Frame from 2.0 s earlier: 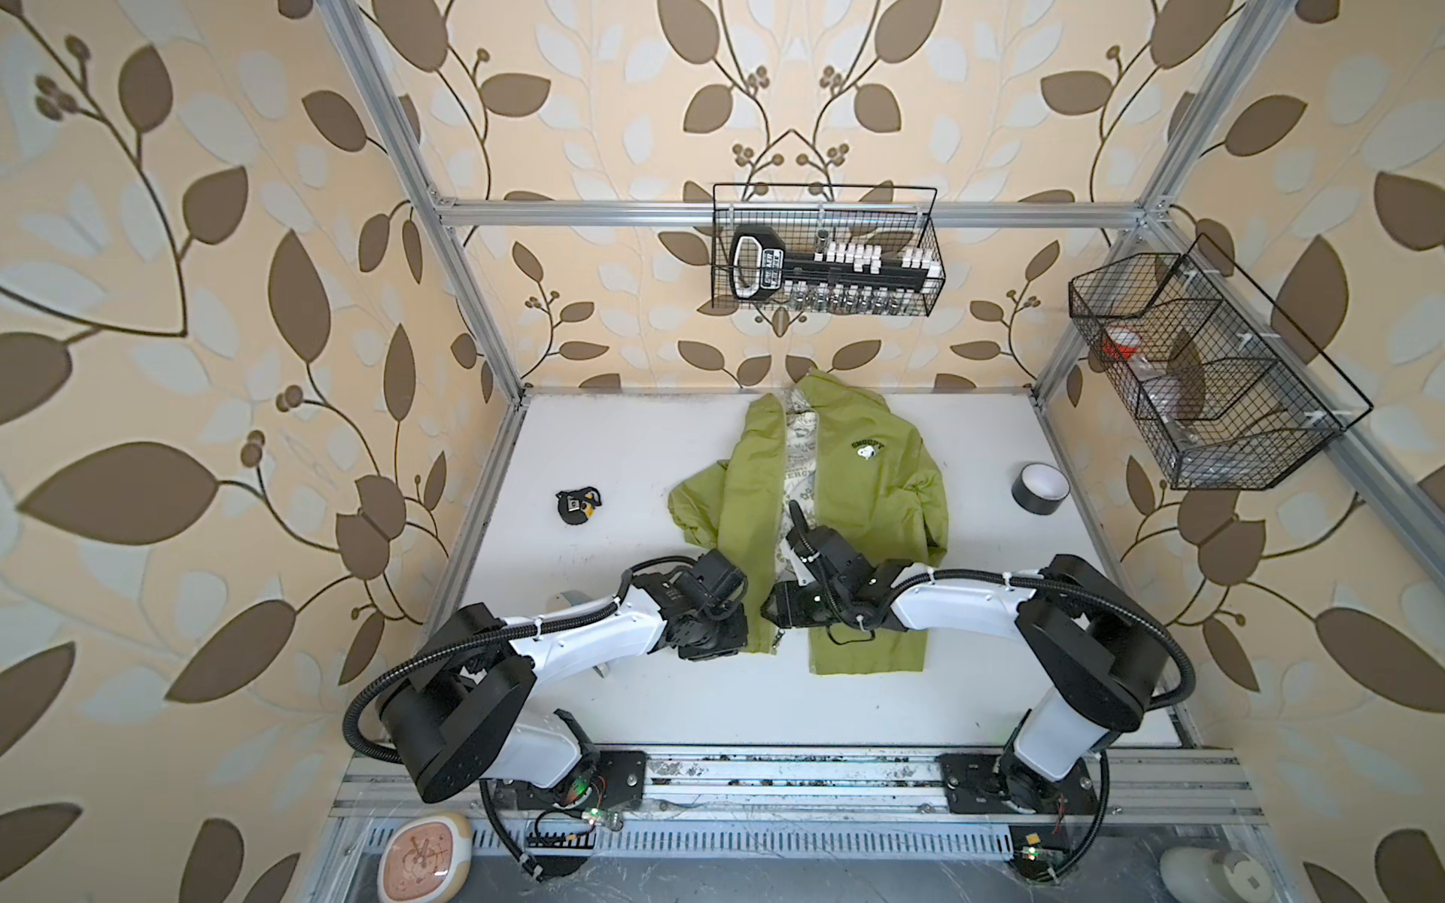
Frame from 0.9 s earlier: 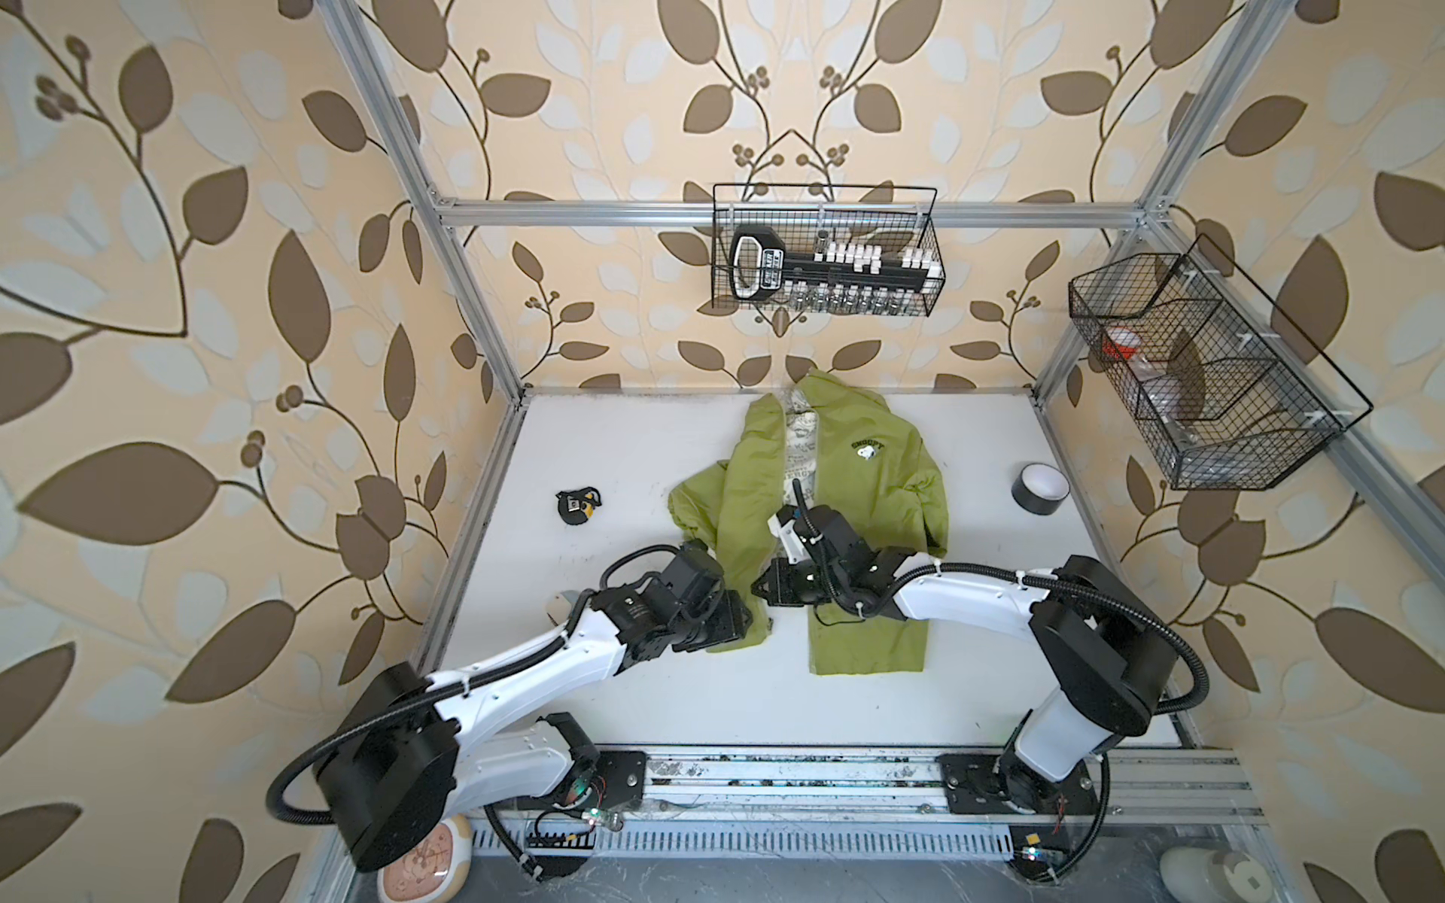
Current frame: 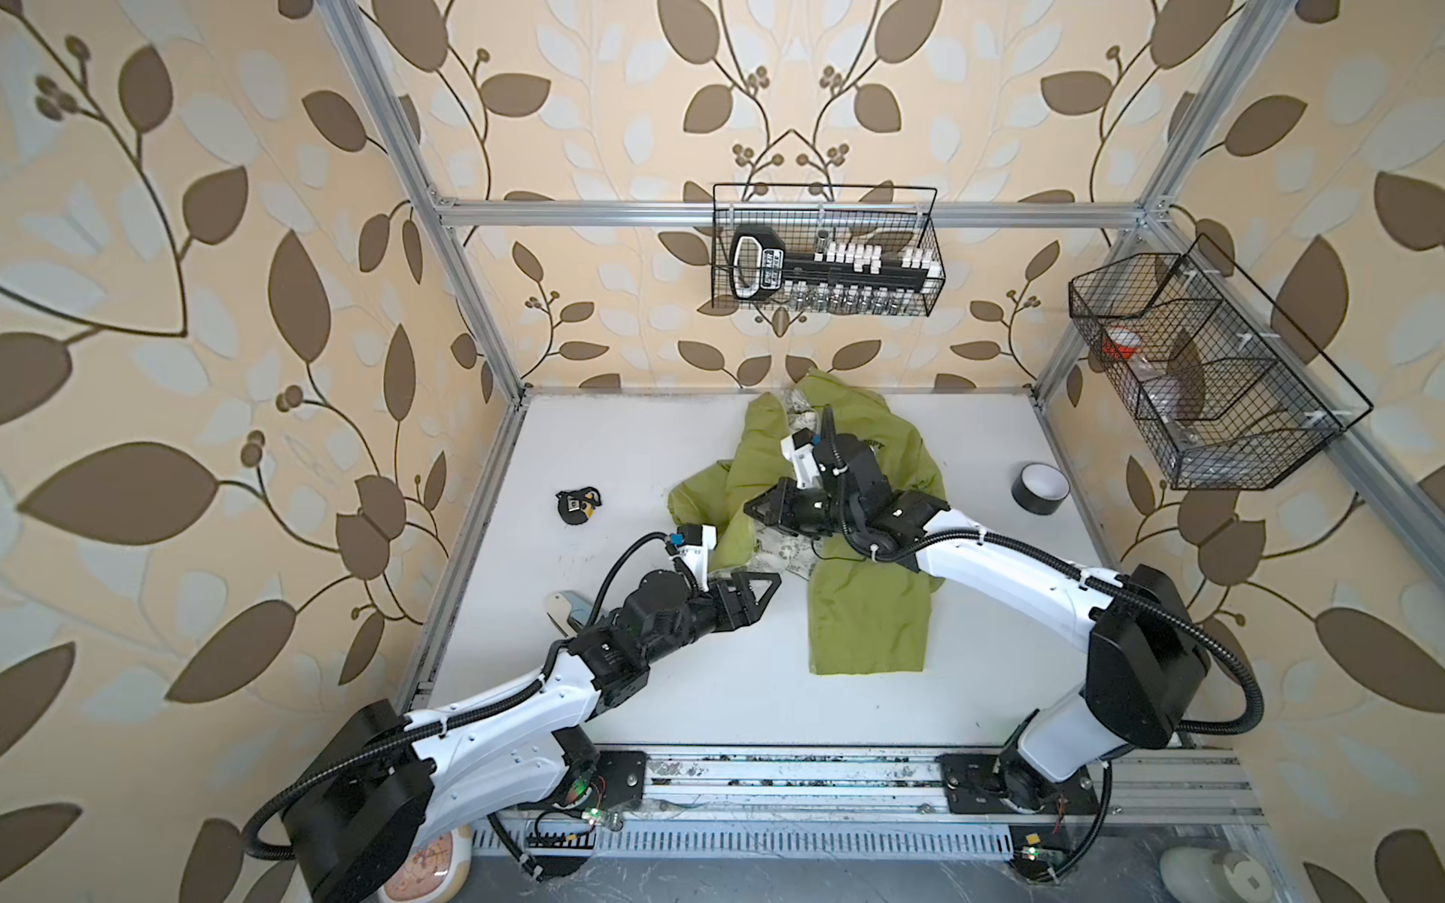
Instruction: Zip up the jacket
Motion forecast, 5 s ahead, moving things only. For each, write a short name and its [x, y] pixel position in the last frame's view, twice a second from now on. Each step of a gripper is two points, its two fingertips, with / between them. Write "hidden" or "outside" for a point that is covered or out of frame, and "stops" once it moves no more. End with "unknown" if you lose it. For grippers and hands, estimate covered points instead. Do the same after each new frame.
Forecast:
robot's left gripper: [749, 585]/[779, 579] [776, 558]/[802, 551] [763, 542]/[789, 536] [782, 540]/[796, 538] [787, 545]/[795, 544] [789, 549]/[794, 548] [791, 547]/[791, 547] [791, 546]/[791, 545] [786, 537]/[786, 537] [771, 509]/[772, 509] [754, 518]/[755, 518]
robot's right gripper: [746, 508]/[747, 508] [765, 506]/[766, 506] [779, 506]/[780, 507] [780, 505]/[781, 506] [785, 507]/[786, 507] [787, 505]/[788, 506] [792, 505]/[799, 510] [835, 501]/[880, 514] [863, 540]/[897, 558] [844, 573]/[885, 573] [854, 637]/[884, 639]

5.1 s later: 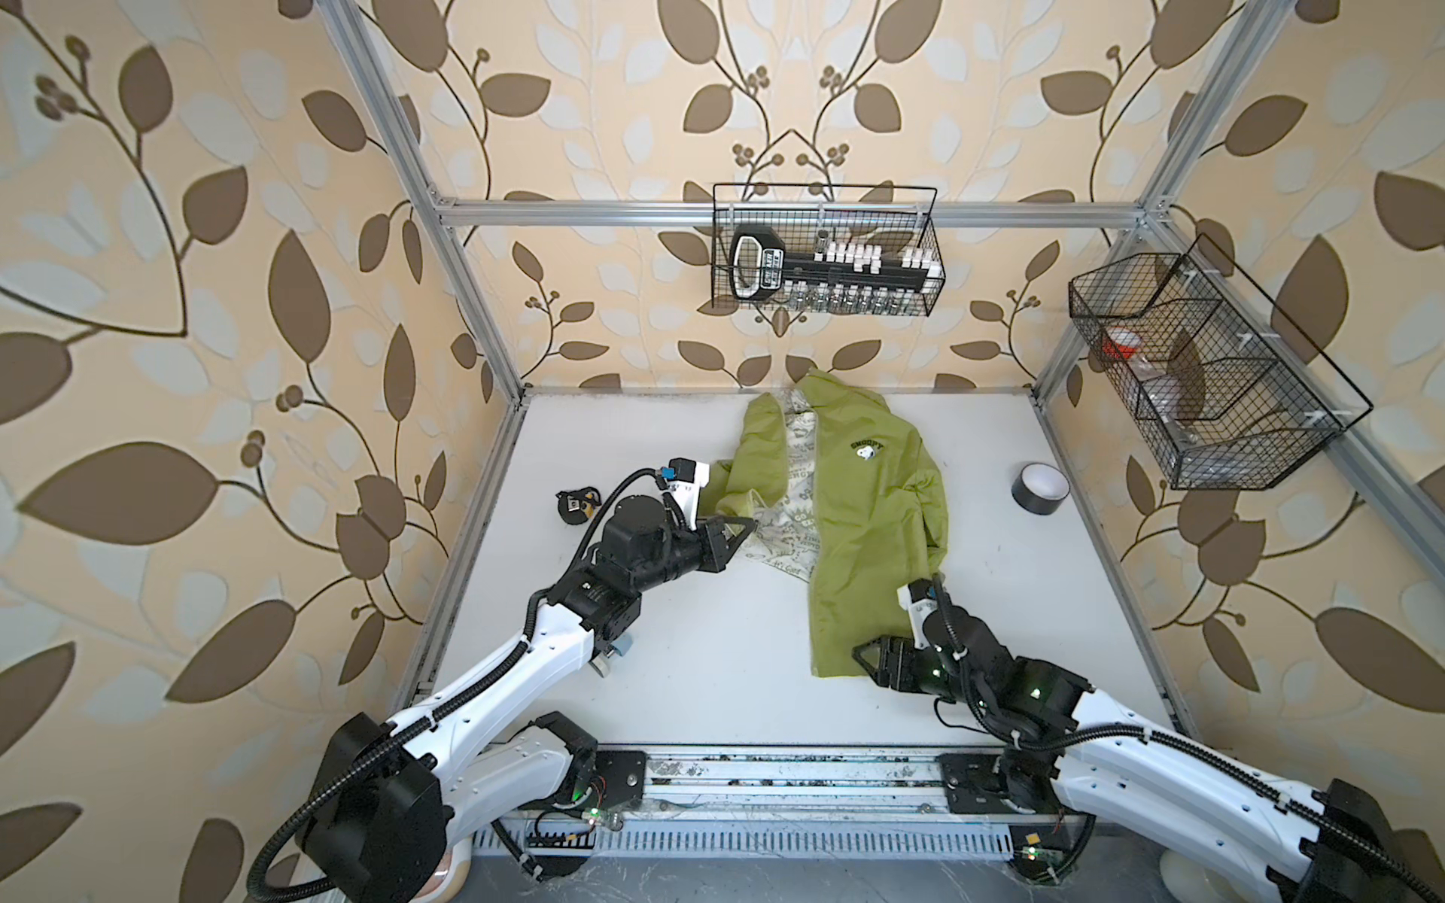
robot's left gripper: [752, 524]/[753, 524] [748, 555]/[749, 554] [748, 552]/[748, 552] [745, 553]/[746, 553] [742, 555]/[742, 555] [740, 556]/[741, 556] stops
robot's right gripper: [855, 654]/[885, 657] [866, 677]/[896, 692] [840, 650]/[865, 668] [791, 648]/[813, 661] [789, 648]/[803, 657] [849, 654]/[850, 655] [871, 651]/[875, 653] [833, 654]/[852, 660] [809, 654]/[823, 660] [802, 650]/[814, 658] [806, 656]/[820, 668]

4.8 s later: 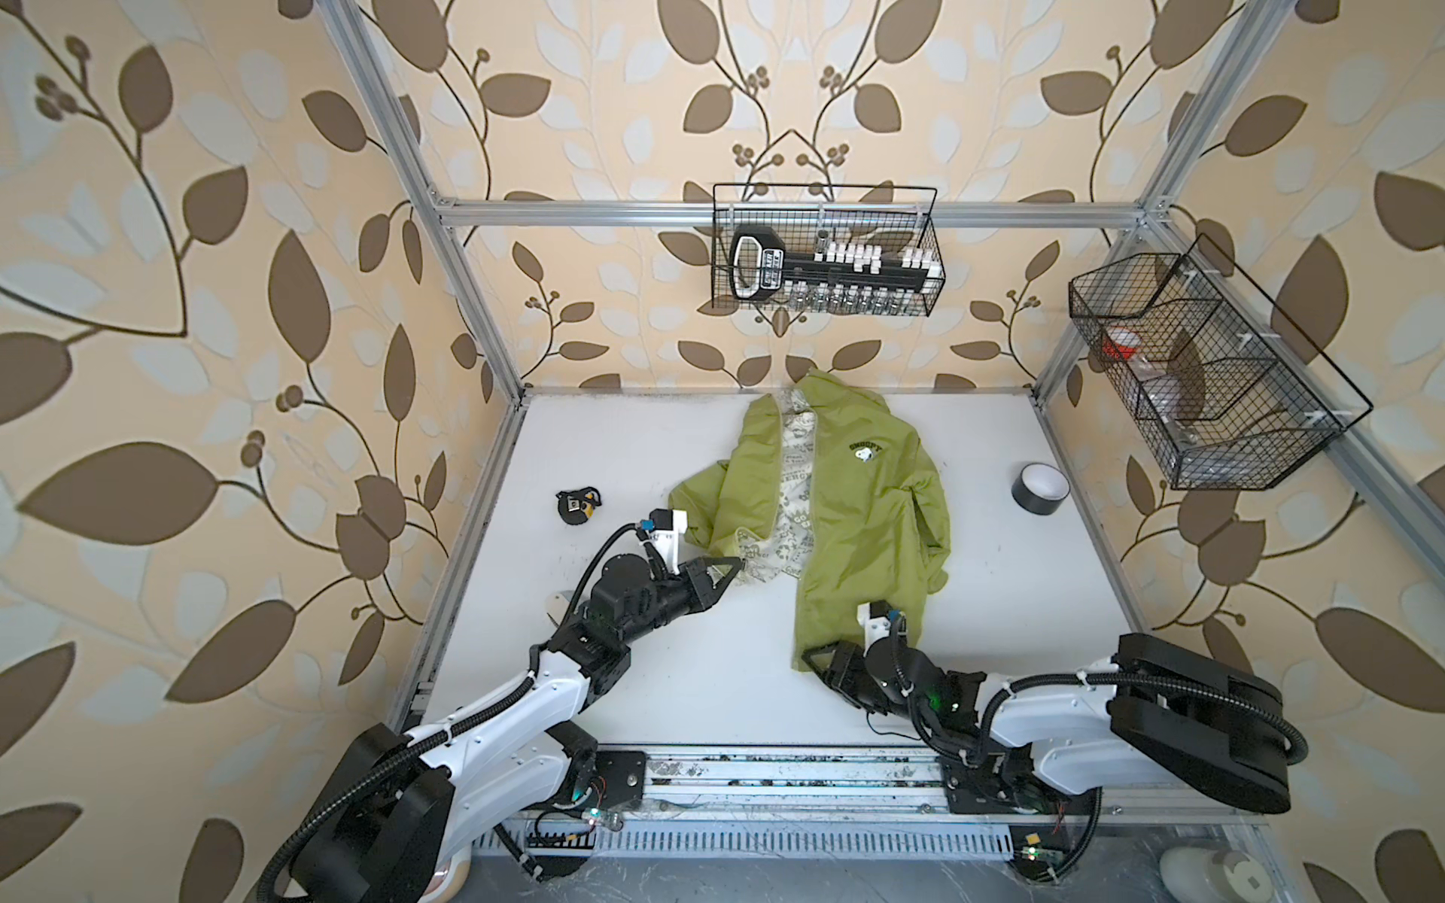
robot's right gripper: [805, 656]/[820, 667] [800, 654]/[811, 667] [794, 656]/[800, 668] [801, 657]/[805, 665] [803, 658]/[804, 660] [807, 655]/[808, 656] [804, 656]/[805, 657] [794, 628]/[796, 628] [823, 615]/[824, 616] [838, 600]/[839, 601] [822, 581]/[823, 582]

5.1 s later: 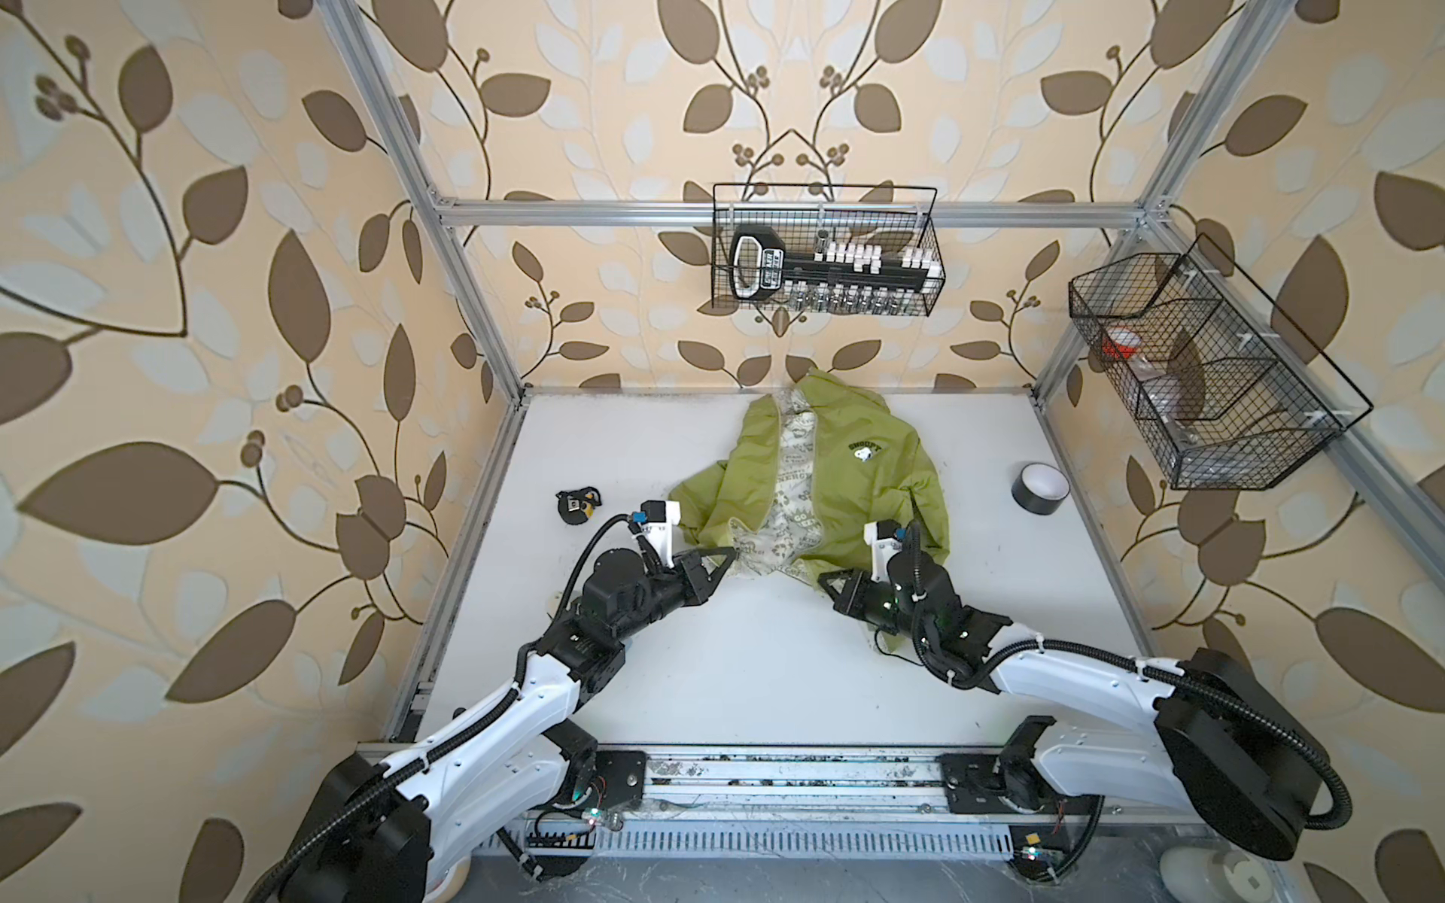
robot's left gripper: [733, 553]/[734, 553] [748, 533]/[748, 533] [755, 523]/[755, 522] [766, 512]/[766, 512] stops
robot's right gripper: [820, 579]/[822, 579] [802, 545]/[803, 545] [800, 518]/[801, 519] [808, 501]/[808, 502] [804, 500]/[804, 500] stops

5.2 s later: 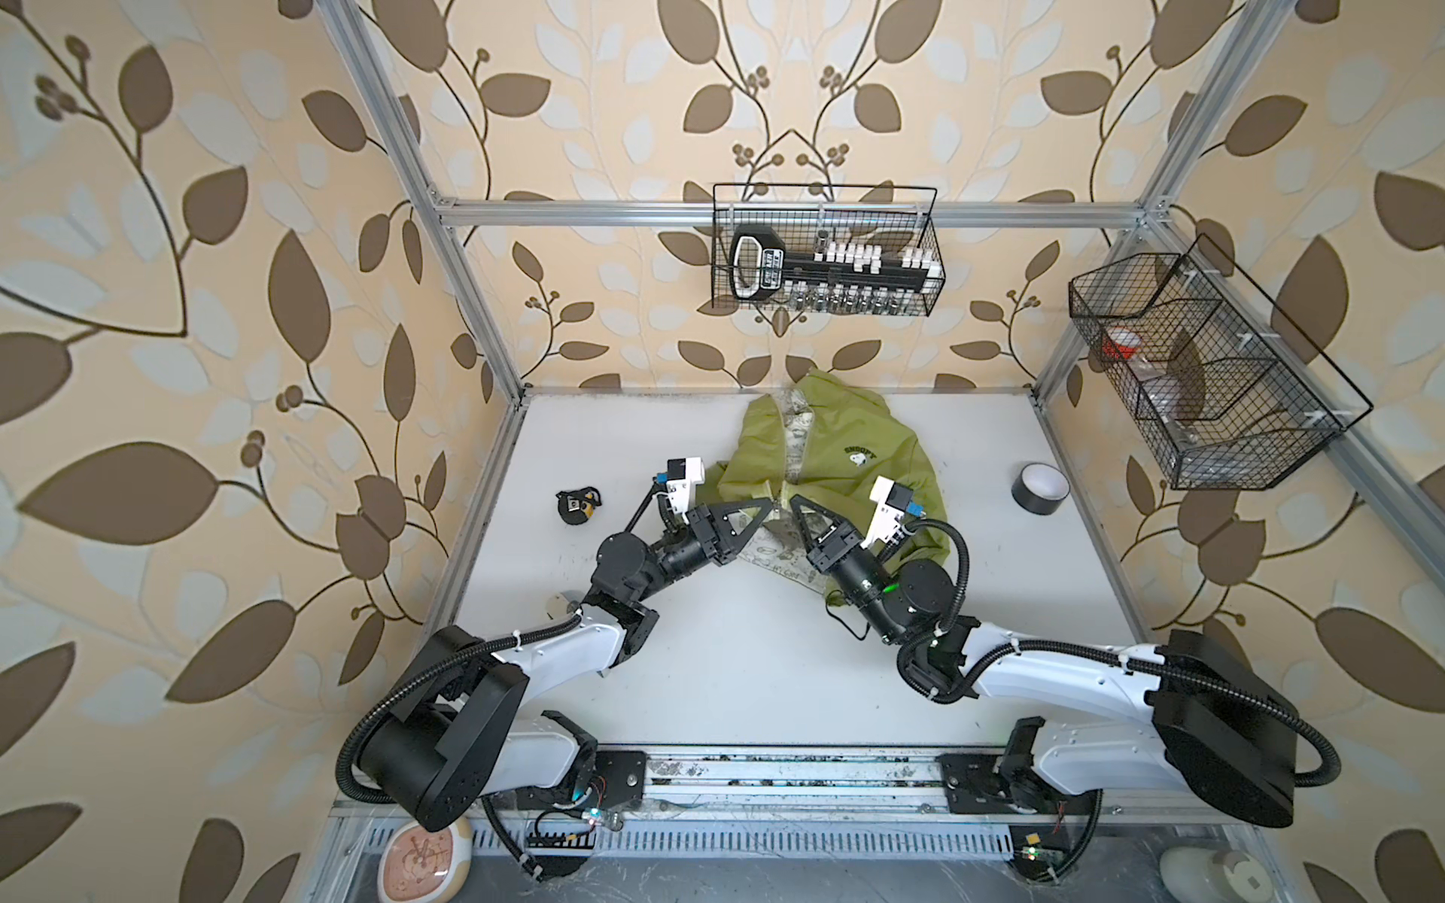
robot's left gripper: [771, 504]/[771, 503] [770, 502]/[770, 502] [770, 502]/[769, 502] [771, 502]/[770, 501] [772, 503]/[772, 502] [777, 508]/[777, 508] [778, 510]/[778, 509] [780, 513]/[780, 512] [772, 504]/[772, 504] [771, 503]/[771, 502] [757, 546]/[757, 545]
robot's right gripper: [793, 499]/[793, 500] [792, 501]/[792, 501] [791, 503]/[791, 504] [790, 510]/[791, 510] [791, 513]/[791, 513] [795, 524]/[795, 524] [795, 527]/[796, 527] [796, 531]/[797, 531] [778, 592]/[787, 589] [831, 623]/[852, 613] [873, 523]/[912, 528]

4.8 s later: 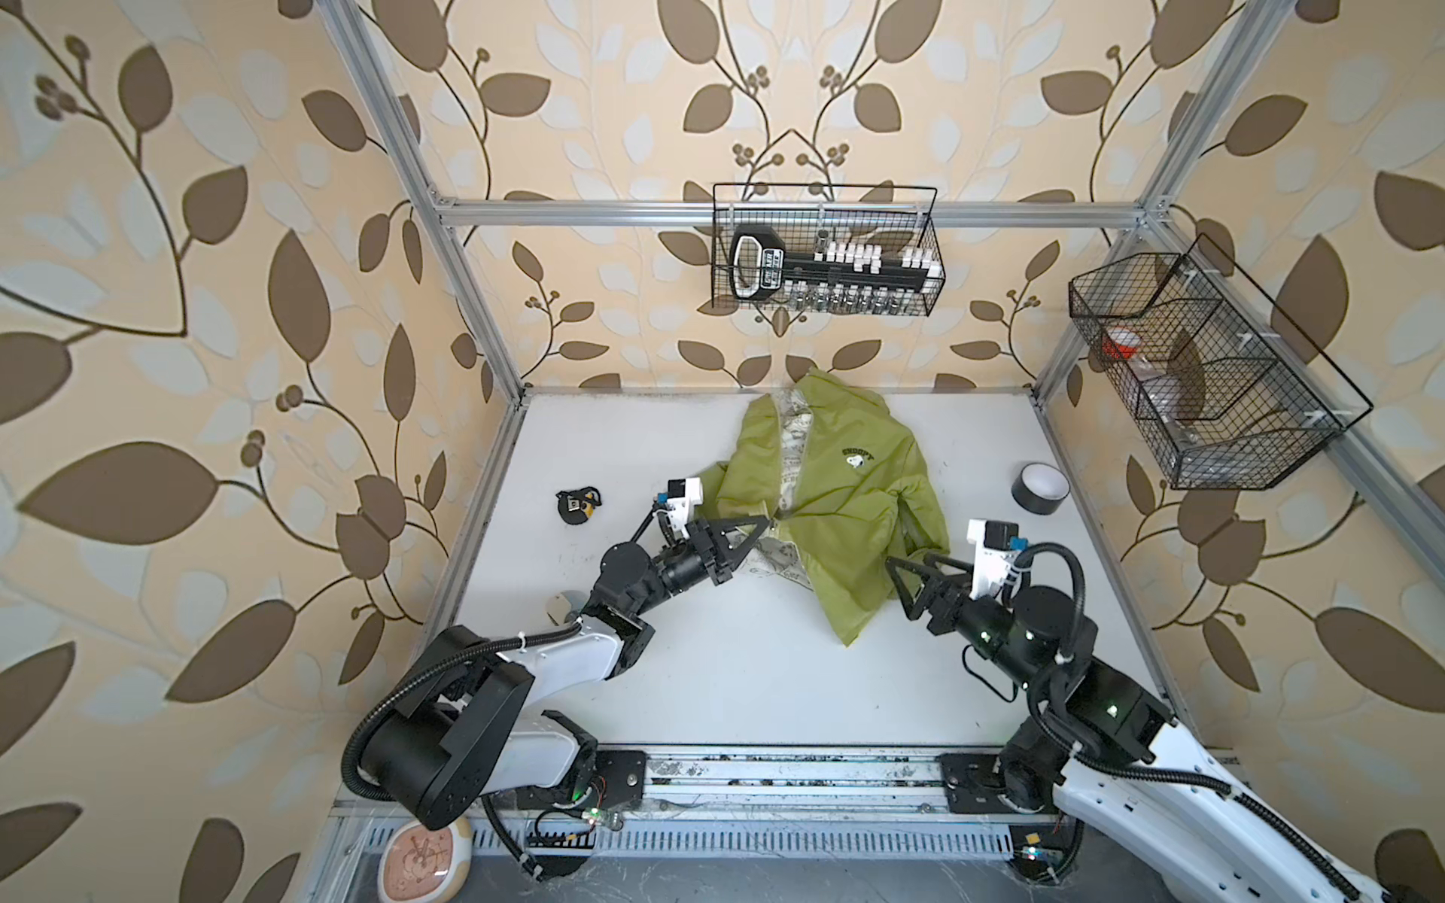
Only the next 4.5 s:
green jacket: [826, 497] [817, 510] [815, 515] [830, 522] [846, 529] [875, 537] [893, 534] stops
robot's left gripper: [766, 522]/[766, 521] [740, 581]/[740, 581] [740, 602]/[740, 601] [740, 601]/[741, 600] [739, 602]/[740, 601] [755, 600]/[756, 599] [792, 574]/[793, 573] [783, 584]/[783, 583] [768, 605]/[769, 604] [757, 627]/[762, 621]
robot's right gripper: [886, 563]/[922, 559] [826, 489]/[864, 494] [772, 444]/[807, 446] [765, 444]/[809, 446] [787, 464]/[794, 465] [866, 469]/[868, 470] [893, 448]/[904, 458] [897, 445]/[923, 462] [825, 538]/[857, 539] [798, 581]/[831, 575]

